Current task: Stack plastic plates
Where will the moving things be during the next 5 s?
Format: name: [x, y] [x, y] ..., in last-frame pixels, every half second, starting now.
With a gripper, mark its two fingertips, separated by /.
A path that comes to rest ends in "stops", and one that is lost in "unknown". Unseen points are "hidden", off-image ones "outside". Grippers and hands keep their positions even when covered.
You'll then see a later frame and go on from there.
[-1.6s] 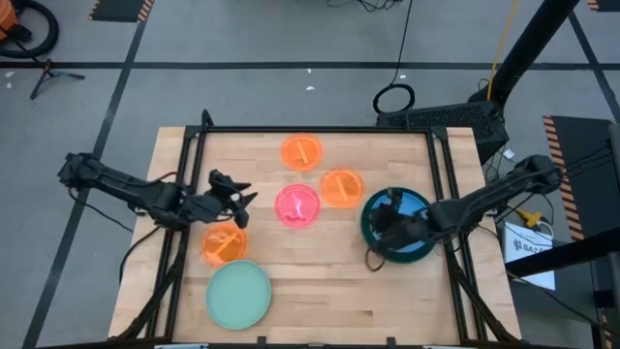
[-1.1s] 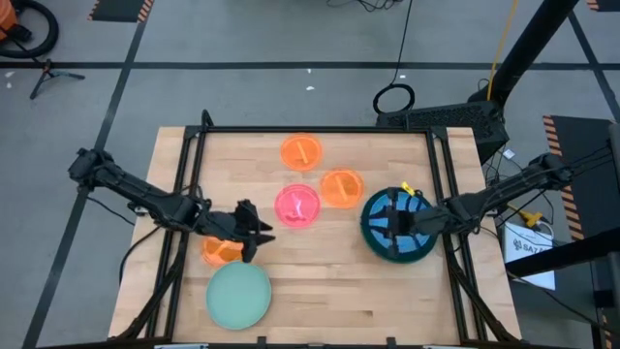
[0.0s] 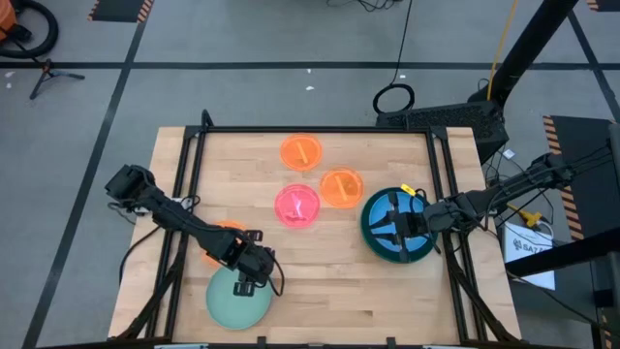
light green plate: [238, 295] [238, 295] [239, 295] [239, 295] [244, 295] [262, 282] [287, 239] [302, 215] [304, 201] [304, 194] [307, 193]
robot's left gripper: [260, 262]/[258, 273] [261, 261]/[260, 272] [261, 261]/[260, 272] [261, 263]/[259, 274] [261, 266]/[259, 272] [260, 248]/[260, 248] [280, 215]/[280, 215] [285, 187]/[285, 187] [282, 175]/[283, 176] [279, 170]/[280, 170] [281, 170]/[282, 170]
robot's right gripper: [366, 234]/[365, 228] [366, 234]/[365, 228] [366, 234]/[366, 228] [367, 234]/[366, 229] [367, 234]/[366, 229] [366, 233]/[366, 228] [360, 229]/[360, 224] [352, 228]/[353, 224] [341, 214]/[344, 210] [332, 204]/[340, 195] [331, 190]/[339, 184]

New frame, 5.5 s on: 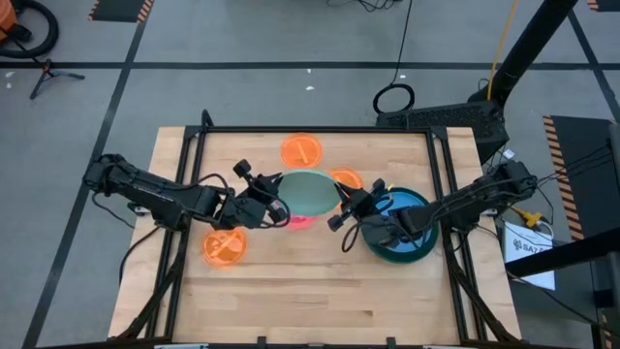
light green plate: [309, 193] [319, 201] [330, 207] [376, 221] [397, 221] stops
robot's left gripper: [282, 172]/[284, 174] [284, 176]/[289, 184] [282, 178]/[289, 192] [282, 177]/[289, 191] [282, 177]/[289, 191] [280, 179]/[287, 193] [276, 199]/[281, 213] [274, 212]/[279, 226] [282, 205]/[289, 218] [301, 215]/[305, 228] [298, 216]/[302, 228]
robot's right gripper: [335, 186]/[336, 186] [333, 189]/[333, 189] [352, 185]/[352, 184] [409, 198]/[409, 198] [414, 195]/[416, 193] [395, 195]/[399, 191] [362, 203]/[363, 197] [370, 209]/[371, 201] [380, 209]/[380, 202] stops

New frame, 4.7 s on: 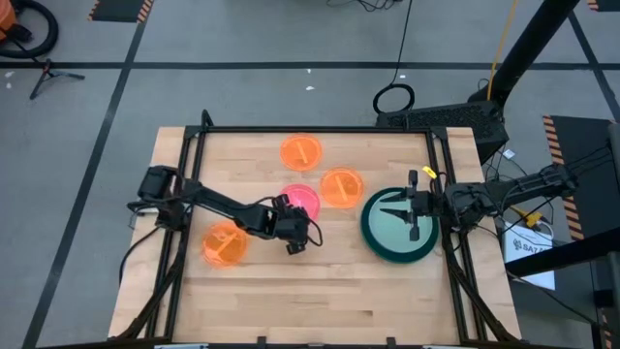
translucent pink plate: [297, 206] [297, 206] [297, 206] [296, 205] [298, 210] [308, 218] [317, 221] [321, 226] [325, 226] [326, 232] [327, 233]
robot's left gripper: [299, 215]/[303, 228] [298, 215]/[302, 228] [299, 219]/[301, 226] [299, 225]/[299, 225] [300, 226]/[300, 226] [307, 235]/[307, 235] [314, 238]/[314, 239] [316, 243]/[316, 243] [319, 243]/[319, 243] [319, 250]/[319, 250] [319, 249]/[319, 250]
robot's right gripper: [380, 209]/[380, 201] [380, 209]/[380, 201] [380, 209]/[380, 201] [380, 209]/[380, 201] [380, 209]/[380, 201] [369, 213]/[369, 205] [351, 228]/[350, 216] [340, 237]/[338, 225] [337, 237]/[335, 227] [338, 241]/[337, 236] [338, 241]/[338, 239]

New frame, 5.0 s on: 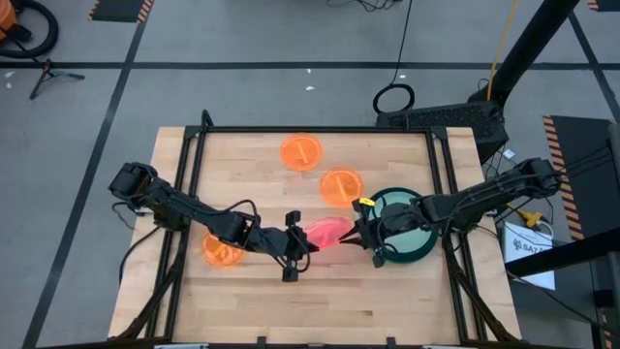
translucent pink plate: [327, 233] [328, 232] [328, 225] [328, 218] [350, 202] [379, 210] [392, 218] [395, 220] [400, 217] stops
robot's left gripper: [319, 249]/[319, 250] [319, 249]/[319, 250] [319, 244]/[319, 251] [316, 234]/[315, 252] [302, 227]/[300, 245] [297, 224]/[295, 241] [296, 224]/[294, 241] [293, 224]/[292, 241] [293, 224]/[292, 241] [293, 224]/[292, 241] [297, 224]/[297, 240]
robot's right gripper: [338, 241]/[338, 239] [338, 240]/[338, 240] [338, 239]/[338, 239] [339, 237]/[339, 237] [354, 222]/[354, 222] [380, 225]/[380, 225] [387, 232]/[387, 232] [388, 233]/[389, 232] [389, 234]/[389, 230] [376, 226]/[377, 222] [366, 232]/[366, 228]

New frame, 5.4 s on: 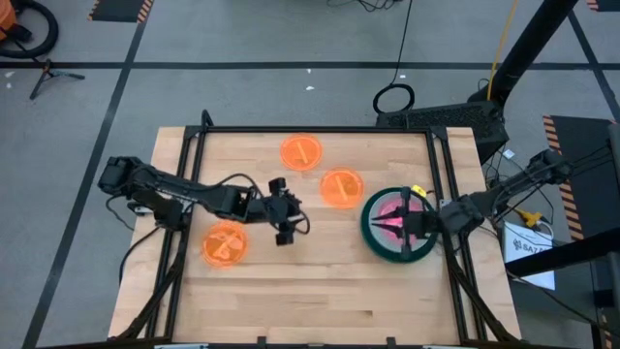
translucent orange plate: [301, 152] [301, 152] [301, 152] [301, 152] [301, 152] [301, 152] [300, 152] [298, 152] [296, 152] [301, 154] [313, 164]
robot's left gripper: [302, 203]/[304, 219] [304, 177]/[307, 191] [300, 163]/[305, 176] [300, 161]/[304, 173] [299, 163]/[302, 175] [299, 163]/[302, 175] [299, 164]/[302, 174] [300, 168]/[301, 172] [301, 170]/[302, 171] [304, 170]/[304, 170] [314, 181]/[314, 181]
robot's right gripper: [372, 222]/[372, 218] [385, 217]/[385, 213] [402, 221]/[401, 217] stops

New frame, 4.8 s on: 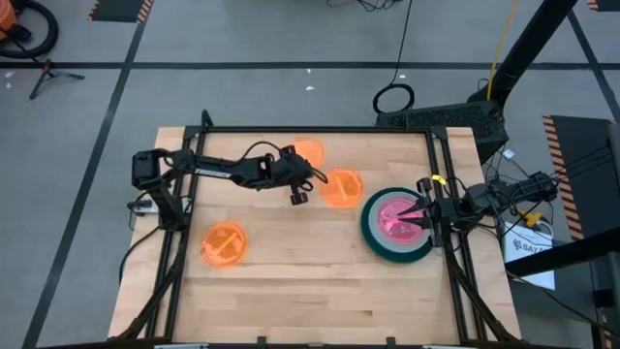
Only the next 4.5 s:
translucent orange plate: [304, 155] [325, 176] [329, 197] [326, 215] [324, 221] [324, 221] [324, 221] [324, 221] [326, 218] [328, 215]
robot's left gripper: [309, 173]/[309, 173] [324, 195]/[324, 196] [331, 214]/[331, 214] [324, 235]/[324, 235] [320, 240]/[320, 240] [320, 240]/[320, 240] [321, 240]/[321, 240] [321, 240]/[321, 240] [322, 240]/[322, 240] [321, 234]/[321, 242]
robot's right gripper: [400, 219]/[399, 215] [400, 218]/[399, 214] [387, 215]/[387, 212] [353, 227]/[353, 224] [339, 244]/[338, 233] [341, 242]/[339, 233] [338, 237]/[336, 228] [336, 237]/[335, 232] stops

